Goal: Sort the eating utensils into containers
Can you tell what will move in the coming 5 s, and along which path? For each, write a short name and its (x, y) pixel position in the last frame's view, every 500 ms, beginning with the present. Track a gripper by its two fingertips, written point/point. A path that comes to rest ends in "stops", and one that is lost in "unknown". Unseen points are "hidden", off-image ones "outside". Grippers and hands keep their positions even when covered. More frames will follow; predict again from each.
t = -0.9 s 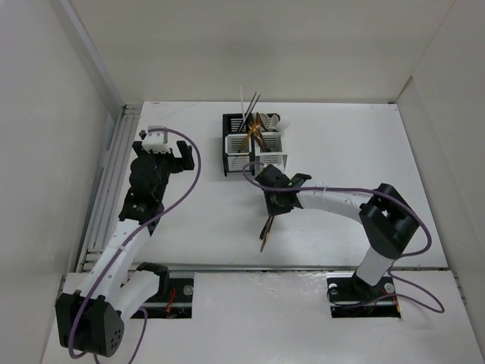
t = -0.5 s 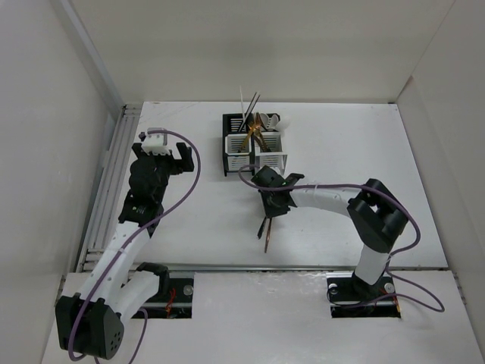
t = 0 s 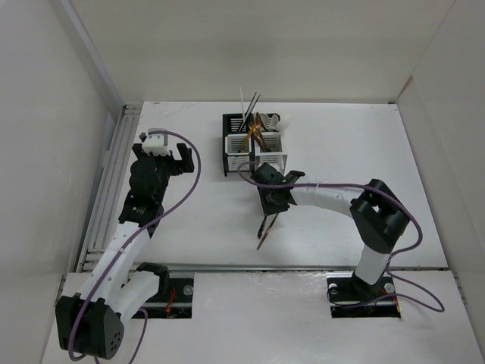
copper knife: (274, 222) (274, 223) (277, 225) (281, 228) (281, 231) (284, 231) (296, 226) (288, 187) (244, 123) (230, 114) (230, 131)
robot's left gripper: (161, 147)/(190, 148) (161, 151)/(190, 152) (160, 154)/(189, 154) (160, 155)/(189, 155) (160, 155)/(189, 155) (160, 155)/(189, 155) (159, 154)/(188, 155) (159, 154)/(188, 154) (147, 152)/(176, 150) (137, 152)/(166, 148) (137, 152)/(166, 148)
robot's right gripper: (268, 213)/(275, 211) (268, 222)/(277, 219) (270, 228)/(279, 225) (276, 233)/(282, 231) (281, 235)/(284, 234) (283, 235)/(283, 235) (299, 234)/(299, 234) (290, 180)/(290, 180) (240, 103)/(240, 103) (230, 113)/(230, 113) (232, 137)/(235, 136)

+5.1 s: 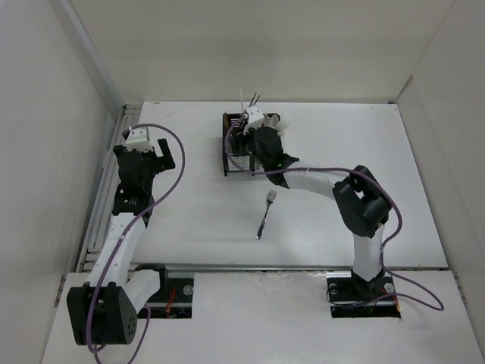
silver fork: (266, 215) (266, 215) (266, 215) (263, 214) (261, 214) (262, 120) (264, 119) (264, 131) (265, 136) stops
robot's right gripper: (229, 137)/(240, 132) (236, 149)/(259, 141) (262, 217)/(283, 210) (262, 213)/(265, 211) (260, 210)/(260, 210) (262, 123)/(262, 123) (266, 118)/(266, 118) (262, 138)/(272, 134) (305, 104)/(334, 102) (375, 134)/(405, 144) (383, 137)/(412, 152)

